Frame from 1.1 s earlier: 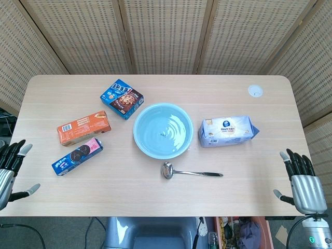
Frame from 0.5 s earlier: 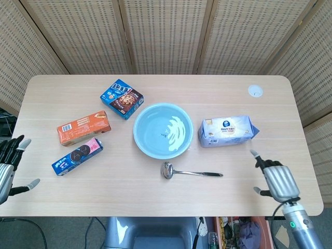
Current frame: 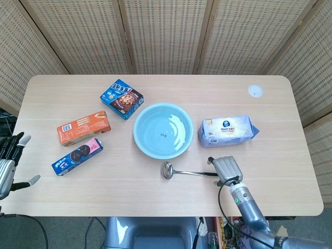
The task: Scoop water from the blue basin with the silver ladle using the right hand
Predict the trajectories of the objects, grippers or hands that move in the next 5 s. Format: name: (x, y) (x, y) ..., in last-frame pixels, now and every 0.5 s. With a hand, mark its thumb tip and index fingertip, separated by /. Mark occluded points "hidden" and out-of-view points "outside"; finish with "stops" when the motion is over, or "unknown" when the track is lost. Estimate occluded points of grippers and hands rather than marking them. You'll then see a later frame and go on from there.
silver ladle: (190, 173) (190, 173) (190, 173) (190, 173) (190, 173) (191, 174) (193, 173) (192, 172) (185, 163) (181, 145) (180, 125)
left robot hand: (40, 176)/(31, 136) (39, 176)/(30, 137) (39, 176)/(29, 137) (40, 176)/(30, 136) (40, 176)/(31, 136) (41, 176)/(32, 137) (41, 177)/(32, 137) (40, 176)/(32, 137) (39, 175)/(30, 135) (39, 172)/(28, 132) (38, 169)/(27, 129)
right robot hand: (215, 183)/(209, 162) (207, 176)/(203, 164) (205, 175)/(202, 168) (205, 175)/(202, 169) (204, 174)/(202, 169) (206, 174)/(203, 169) (208, 173)/(206, 168) (208, 170)/(206, 165) (201, 161)/(199, 156) (195, 144)/(193, 138) (191, 123)/(188, 119)

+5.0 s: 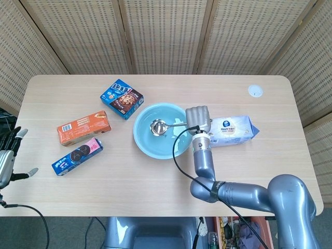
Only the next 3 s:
silver ladle: (180, 125) (174, 116) (182, 120) (185, 129) (185, 131) (182, 128) (181, 126)
right robot hand: (191, 123)/(188, 119) (183, 114)/(180, 106) (188, 116)/(185, 110) (191, 126)/(189, 121) (194, 128)/(192, 123) (195, 126)/(192, 121) (195, 123)/(192, 118)

